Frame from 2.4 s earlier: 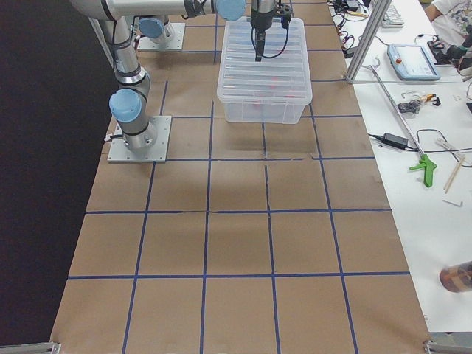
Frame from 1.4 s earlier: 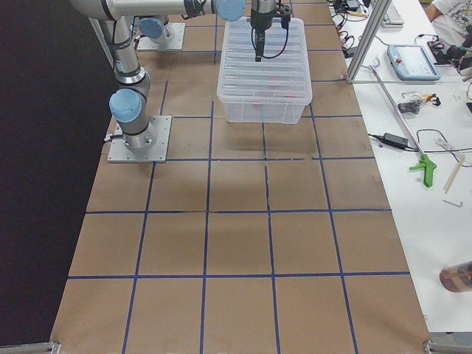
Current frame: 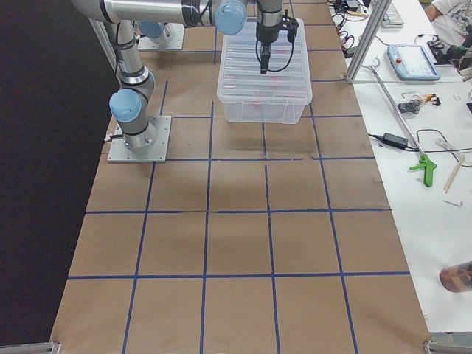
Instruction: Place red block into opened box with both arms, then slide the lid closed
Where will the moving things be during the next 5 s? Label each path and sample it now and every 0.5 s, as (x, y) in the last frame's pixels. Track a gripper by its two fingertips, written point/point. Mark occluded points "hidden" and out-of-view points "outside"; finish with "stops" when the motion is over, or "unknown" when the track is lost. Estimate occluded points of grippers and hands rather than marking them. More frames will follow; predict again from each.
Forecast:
clear ribbed plastic lid: (265, 58) (265, 58) (265, 59) (265, 63) (265, 66) (266, 70) (266, 76) (266, 82) (266, 87) stops
robot's left gripper: outside outside outside outside outside outside outside outside (271, 1)/(255, 0) (275, 16)/(260, 16) (273, 25)/(259, 24)
robot's right gripper: (264, 65)/(262, 81) (261, 82)/(259, 99) (259, 93)/(258, 109) (257, 97)/(258, 113) (257, 104)/(259, 120) (258, 115)/(259, 132) (257, 125)/(259, 143) (258, 133)/(259, 151) (260, 132)/(260, 150) (269, 100)/(268, 118) (270, 55)/(269, 70)

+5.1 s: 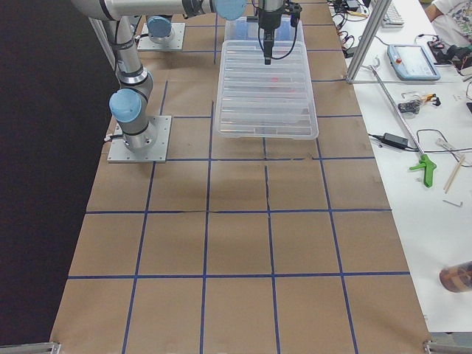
robot's left gripper: (273, 26)/(259, 25) (269, 31)/(259, 30) (268, 27)/(262, 27) (267, 13)/(261, 13) (260, 7)/(254, 7) (262, 22)/(256, 23) (265, 37)/(258, 38) (265, 53)/(259, 53) (267, 57)/(258, 58) (271, 42)/(255, 44) (270, 19)/(253, 20)
robot's right gripper: (269, 49)/(268, 64) (263, 35)/(261, 50) (264, 38)/(262, 52) (263, 39)/(261, 53) (263, 39)/(261, 54) (263, 39)/(261, 54) (263, 40)/(261, 54) (263, 40)/(261, 54) (263, 40)/(261, 54) (263, 40)/(261, 54) (265, 44)/(263, 58)

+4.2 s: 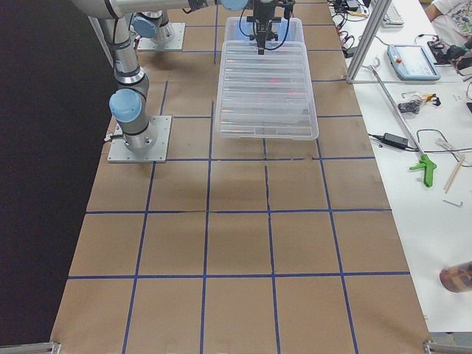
clear ribbed plastic lid: (266, 87) (266, 87) (266, 87) (266, 87) (266, 87) (266, 87) (266, 87) (266, 85) (266, 83) (265, 77) (264, 70)
robot's left gripper: (270, 52)/(256, 53) (270, 31)/(254, 32) (272, 9)/(255, 12) outside/(258, 0) outside outside stops
robot's right gripper: (263, 40)/(261, 54) (263, 40)/(261, 55) (269, 54)/(267, 69) (273, 87)/(271, 105) (273, 122)/(272, 142) (271, 142)/(270, 162) (267, 145)/(265, 164) (264, 139)/(263, 158) (265, 130)/(264, 149) (264, 123)/(264, 141) (263, 116)/(264, 134)

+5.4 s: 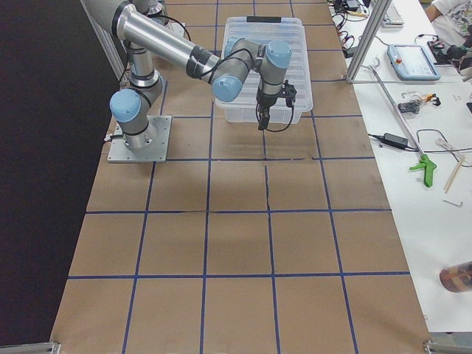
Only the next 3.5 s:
robot's right gripper: (260, 112)/(261, 129) (258, 107)/(258, 124) (260, 101)/(260, 119) (263, 74)/(264, 91) (264, 42)/(264, 57) (263, 41)/(262, 55) (257, 40)/(256, 54) (256, 39)/(255, 53)

